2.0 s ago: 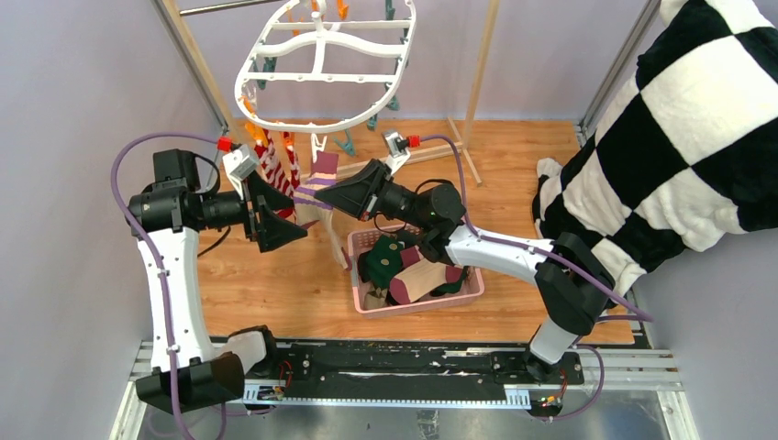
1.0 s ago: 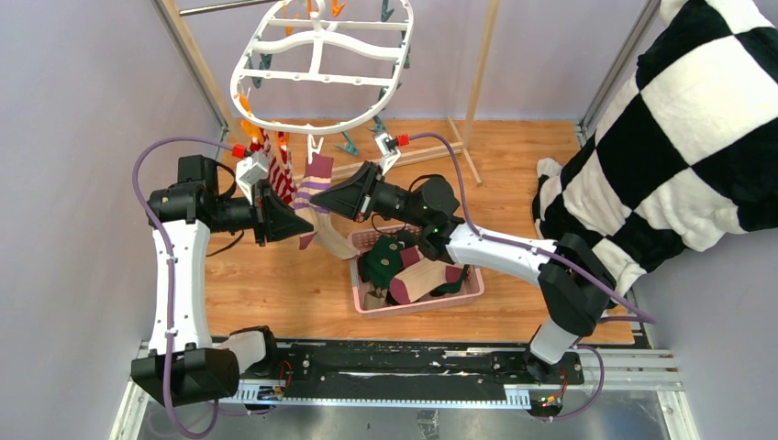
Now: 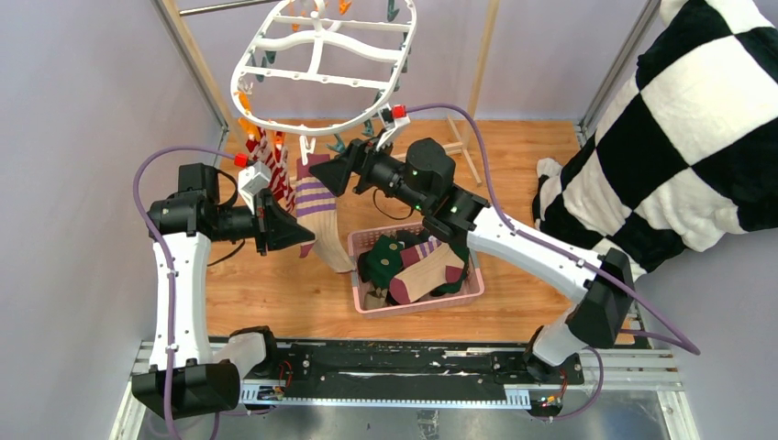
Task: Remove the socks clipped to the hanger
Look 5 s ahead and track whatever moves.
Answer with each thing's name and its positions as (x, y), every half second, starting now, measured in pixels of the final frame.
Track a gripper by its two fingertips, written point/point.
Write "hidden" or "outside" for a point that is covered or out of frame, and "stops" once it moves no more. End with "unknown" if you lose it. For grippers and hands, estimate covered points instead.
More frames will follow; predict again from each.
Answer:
beige purple-striped sock: (320, 210) (317, 213) (313, 212) (315, 213) (320, 215) (320, 215) (322, 222) (325, 235) (328, 246) (330, 248) (334, 250)
white oval clip hanger: (323, 56) (320, 56) (305, 57) (302, 57) (303, 57) (303, 57) (303, 57) (304, 56) (304, 54) (299, 52) (305, 56)
right gripper: (309, 168)/(314, 174) (291, 157)/(296, 163) (283, 152)/(288, 158) (284, 153)/(289, 159) (291, 159)/(296, 164) (290, 156)/(294, 161) (288, 153)/(292, 157) (286, 147)/(290, 152) (291, 147)/(293, 156) (335, 185)/(323, 217) (327, 211)/(327, 249)

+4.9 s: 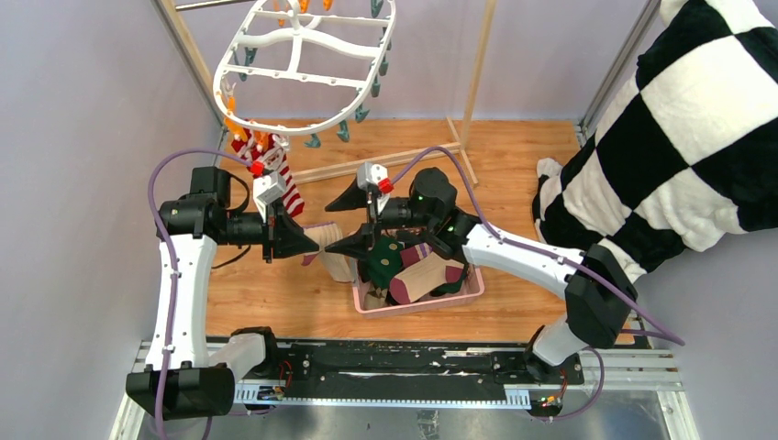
beige purple-striped sock: (332, 249) (351, 255) (399, 258) (422, 271) (427, 272) (433, 275) stops
red-white striped Santa sock: (282, 177) (272, 162) (258, 159) (256, 156) (261, 162) (264, 159) (265, 158) (271, 158) (279, 160) (256, 164) (257, 161)
red-white striped Santa sock: (253, 160) (249, 150) (240, 152) (240, 145) (241, 146) (241, 145) (243, 144) (249, 142) (259, 146) (240, 146) (240, 143)
left gripper: (320, 246)/(320, 249) (316, 234)/(321, 255) (304, 226)/(316, 254) (292, 197)/(306, 241) (286, 185)/(297, 225) (274, 176)/(286, 212) (272, 163)/(281, 192) (267, 148)/(274, 175) (272, 156)/(281, 173) (260, 172)/(274, 186) (262, 168)/(276, 179)
right gripper: (325, 208)/(325, 249) (346, 234)/(346, 249) (402, 242)/(403, 247) (446, 244)/(449, 254) (444, 234)/(448, 245) (458, 245)/(461, 258) (456, 227)/(462, 239) (462, 226)/(469, 241) (466, 232)/(475, 246) stops

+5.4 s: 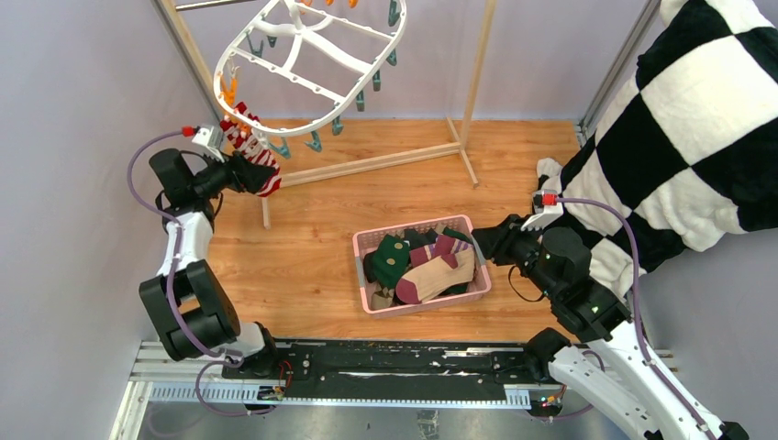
red-white striped Santa sock: (259, 159) (262, 170) (287, 184) (298, 189) (305, 193) (312, 196) stops
red-white striped Santa sock: (242, 141) (242, 144) (246, 157) (252, 166) (259, 175) (265, 183) (272, 189) (280, 195) (286, 200) stops
white oval clip hanger: (310, 58) (309, 58) (307, 60) (304, 63) (302, 65) (299, 68) (298, 70) (296, 73) stops
left gripper: (265, 163)/(278, 171) (268, 168)/(272, 172) (295, 186)/(297, 190) (307, 193)/(308, 196) (314, 196)/(316, 200) (322, 200)/(323, 204) (318, 199)/(320, 202) (311, 196)/(315, 199) (305, 192)/(310, 194) (303, 190)/(308, 192) (303, 201)/(309, 203)
right gripper: (472, 231)/(480, 249) (470, 228)/(479, 248) (430, 213)/(443, 230) (389, 200)/(404, 219) (349, 189)/(365, 209) (309, 177)/(326, 200) (303, 171)/(321, 196) (306, 167)/(322, 193) (304, 163)/(319, 191) (294, 167)/(309, 193) (299, 171)/(314, 197)

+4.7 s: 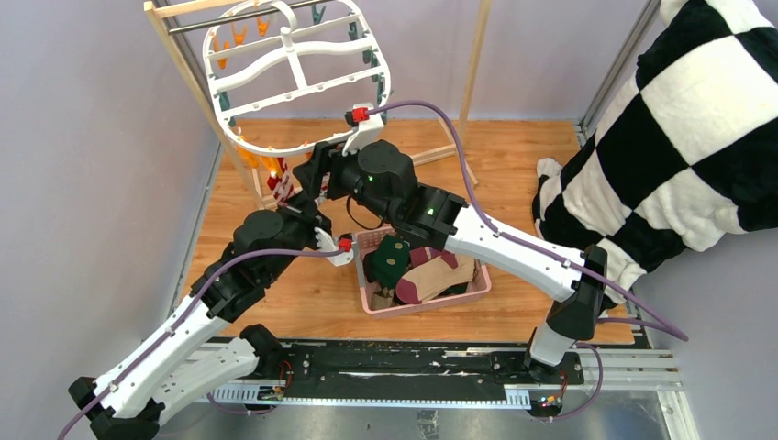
red-white striped Santa sock: (316, 198) (318, 201) (319, 216) (321, 234) (326, 231) (342, 232) (342, 228) (333, 240) (328, 240) stops
red-white striped Santa sock: (283, 199) (293, 202) (291, 220) (298, 227) (294, 227) (307, 212) (291, 216) (290, 222) (282, 217) stops
white oval clip hanger: (295, 75) (295, 79) (295, 80) (296, 91) (299, 91) (308, 86) (311, 90) (303, 92) stops
left gripper: (304, 192)/(309, 194) (303, 207)/(309, 209) (315, 227)/(321, 232) (327, 245)/(331, 252) (315, 227)/(342, 267) (318, 203)/(339, 243) (321, 230)/(340, 257) (333, 250)/(338, 259) (338, 258)/(338, 262) (338, 261)/(338, 265) (337, 265)/(337, 269)
right gripper: (293, 169)/(308, 194) (303, 173)/(318, 198) (331, 213)/(338, 218) (322, 211)/(326, 215) (325, 209)/(327, 213) (336, 209)/(339, 213) (333, 213)/(336, 216) (328, 223)/(330, 228) (333, 210)/(326, 227) (329, 196)/(320, 216) (319, 186)/(314, 202)

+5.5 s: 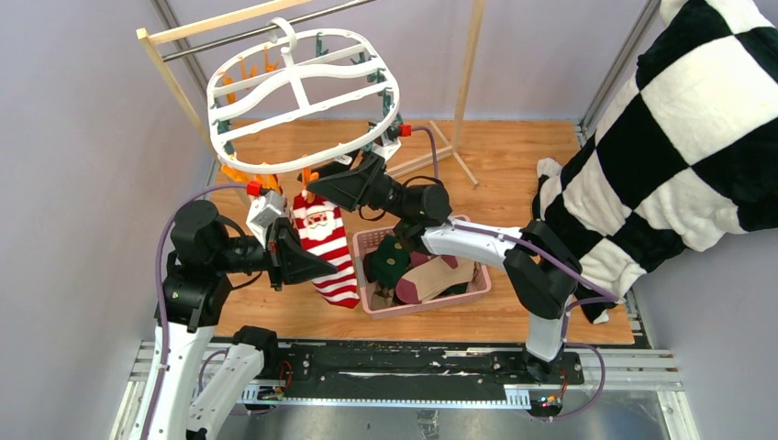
red-white striped Santa sock: (326, 249) (325, 250) (324, 254) (319, 270) (320, 266) (321, 264) (328, 260) (346, 258) (376, 262) (405, 266) (405, 263)
left gripper: (337, 269)/(337, 272) (337, 270)/(337, 273) (336, 273)/(336, 277) (334, 282)/(334, 285) (334, 275)/(334, 278) (334, 271)/(334, 275) (328, 260)/(335, 281) (316, 246)/(335, 287) (307, 241)/(328, 281) (298, 235)/(322, 274) (288, 229)/(311, 263)
right gripper: (309, 174)/(308, 187) (308, 174)/(306, 183) (307, 174)/(306, 180) (314, 180)/(313, 191) (353, 222)/(350, 245) (354, 233)/(351, 270) (343, 239)/(343, 264) (355, 247)/(356, 252) (382, 241)/(386, 248) (407, 237)/(414, 246) (407, 248)/(409, 264)

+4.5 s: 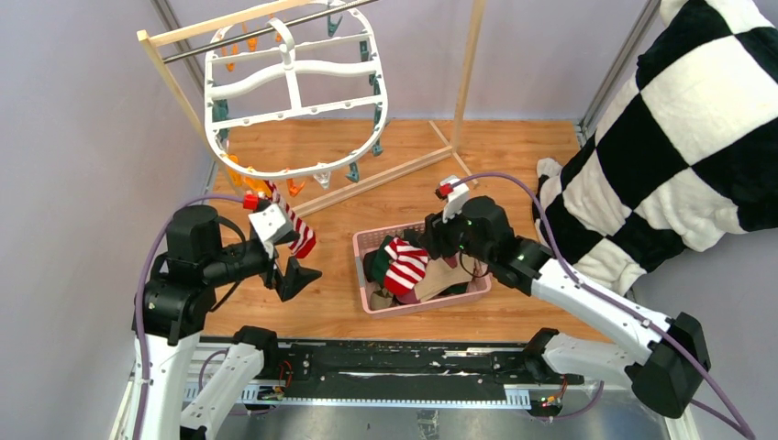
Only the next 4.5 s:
red-white striped Santa sock: (405, 266) (404, 263) (414, 253) stops
red-white striped Santa sock: (289, 221) (277, 221) (281, 212) (270, 214) (281, 216) (291, 230) (299, 249) (299, 251) (322, 247) (345, 242)
left gripper: (298, 236)/(322, 275) (289, 229)/(313, 264) (274, 221)/(294, 247) (278, 209)/(298, 229) (282, 214)/(293, 225) (286, 230)/(291, 235) (303, 242)/(306, 247) (311, 246)/(316, 255) (314, 244)/(323, 263) (317, 242)/(331, 271)
right gripper: (407, 236)/(415, 244) (407, 249)/(409, 264) (410, 243)/(420, 261) (410, 244)/(417, 271) (423, 241)/(401, 275) (397, 238)/(385, 264) (335, 231)/(322, 270) (314, 226)/(303, 264) (332, 233)/(326, 257) (350, 239)/(348, 250)

